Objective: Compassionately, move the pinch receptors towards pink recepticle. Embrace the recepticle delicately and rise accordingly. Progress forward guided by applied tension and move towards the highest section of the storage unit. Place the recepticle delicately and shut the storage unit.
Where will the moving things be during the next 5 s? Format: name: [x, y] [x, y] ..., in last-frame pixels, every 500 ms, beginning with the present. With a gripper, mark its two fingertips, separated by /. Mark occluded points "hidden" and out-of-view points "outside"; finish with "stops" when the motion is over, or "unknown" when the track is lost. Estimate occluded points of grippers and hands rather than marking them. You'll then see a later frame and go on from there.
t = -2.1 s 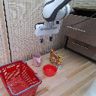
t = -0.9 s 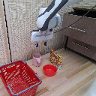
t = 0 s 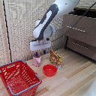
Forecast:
pink mug: [37, 60] [37, 60] [37, 60] [37, 60] [36, 58] [37, 51] [39, 43] [45, 32] [51, 21] [58, 10] [66, 3]
gripper: [45, 54]/[37, 55] [45, 58]/[37, 60] [45, 59]/[37, 60] [42, 59]/[40, 60] [41, 57]/[40, 58] [41, 50]/[41, 50] [44, 42]/[43, 42] [49, 32]/[48, 32] [56, 22]/[56, 22] [63, 9]/[62, 9] [72, 4]/[72, 4]

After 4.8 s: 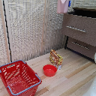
pink mug: [63, 5] [71, 1] [80, 1] [83, 5] hidden hidden hidden hidden hidden hidden hidden
gripper: [68, 6]/[68, 6] outside outside [91, 3]/[91, 3] [90, 7]/[88, 7] [91, 3]/[82, 5] outside/[78, 2] outside outside outside outside

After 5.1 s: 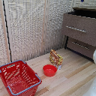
brown fabric drawer: [82, 28] [82, 28] [82, 28] [82, 28] [82, 28] [82, 28] [83, 27] [83, 26] [86, 24] [89, 23] [91, 22]
gripper: outside outside/[80, 4] [86, 0]/[77, 10] [80, 9]/[72, 19] [75, 18]/[70, 27] [74, 25]/[71, 33] [75, 26]/[73, 34] [76, 26]/[75, 28] [80, 25]/[80, 27] [85, 24]/[84, 25] [87, 23]/[87, 24]

